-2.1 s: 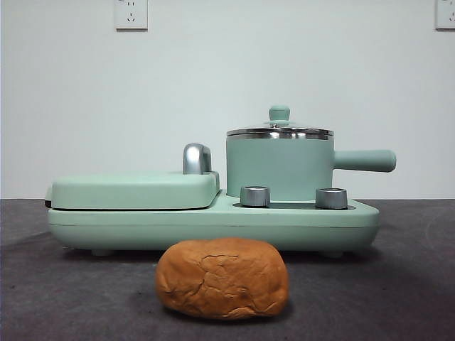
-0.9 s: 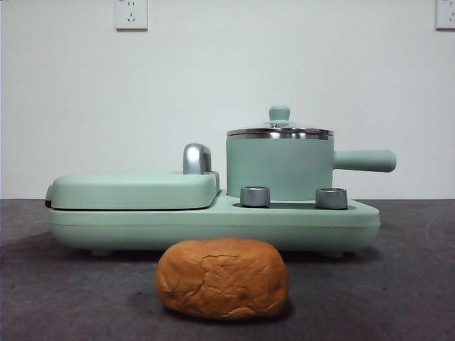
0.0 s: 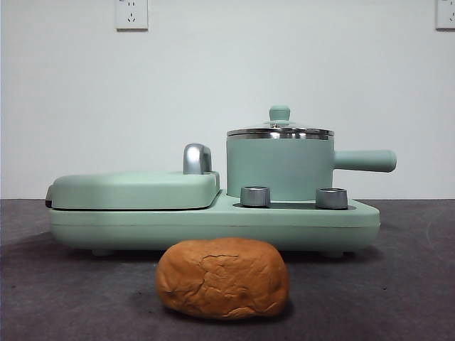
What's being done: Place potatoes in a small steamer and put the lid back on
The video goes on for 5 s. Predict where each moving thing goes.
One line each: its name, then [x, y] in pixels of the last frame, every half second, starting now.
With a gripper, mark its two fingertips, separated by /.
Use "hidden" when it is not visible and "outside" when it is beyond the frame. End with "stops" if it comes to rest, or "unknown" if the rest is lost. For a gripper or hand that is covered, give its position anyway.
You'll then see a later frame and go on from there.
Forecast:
glass lid with green knob: [280, 125] [280, 125] [280, 125] [280, 125] [280, 125] [280, 125] [280, 124] [279, 119] [270, 79] [237, 37] [176, 14]
left gripper: outside [106, 13]/[128, 2] [172, 50]/[197, 40] [234, 76]/[259, 68] [261, 90]/[286, 85] [271, 108]/[293, 105] [280, 119]/[294, 117] [279, 112]/[294, 111] [268, 66]/[284, 63] [231, 15]/[248, 10] outside

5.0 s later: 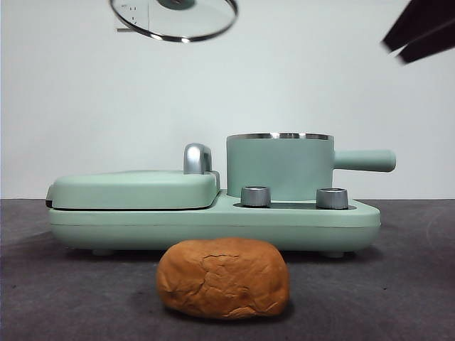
glass lid with green knob: [173, 13] [121, 4] [114, 5] stops
brown potato: [222, 278] [222, 278] [222, 278] [229, 240] [260, 138] [308, 35] [291, 73] [278, 123] hidden hidden hidden
right gripper: [385, 47]/[402, 60] [284, 123]/[298, 131] [227, 234]/[247, 224] [227, 250]/[250, 238] [257, 141]/[285, 141] [298, 32]/[334, 40] [284, 73]/[316, 74] [271, 123]/[299, 121] [269, 149]/[292, 147] [272, 81]/[300, 85] [325, 53]/[360, 61]

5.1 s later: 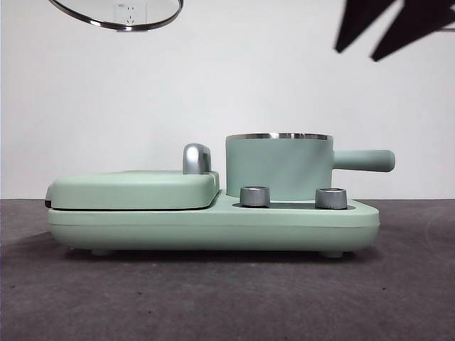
glass lid with green knob: [115, 6] [161, 12] [219, 32] [251, 71] [262, 101] [271, 111] [279, 124] stops
left gripper: outside outside [213, 14]/[230, 10] [249, 61]/[265, 57] [261, 93]/[275, 89] [270, 103]/[284, 101] [279, 118]/[293, 116] [279, 119]/[293, 117] [274, 117]/[297, 115] [264, 99]/[295, 94] [221, 76]/[253, 62]
right gripper: [338, 51]/[375, 60] [398, 32]/[437, 43] outside outside outside outside outside outside outside outside outside

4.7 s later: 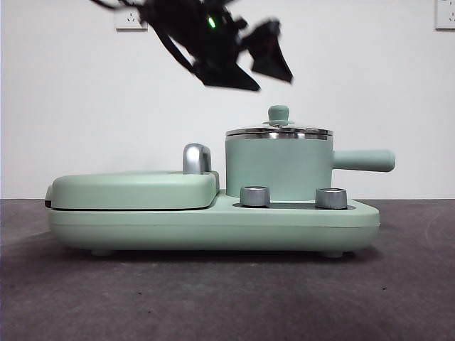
left gripper: [259, 89]/[291, 81] [197, 68]/[228, 50] [109, 67]/[143, 45] [51, 52]/[84, 20] [10, 37]/[35, 4] outside outside outside outside outside outside

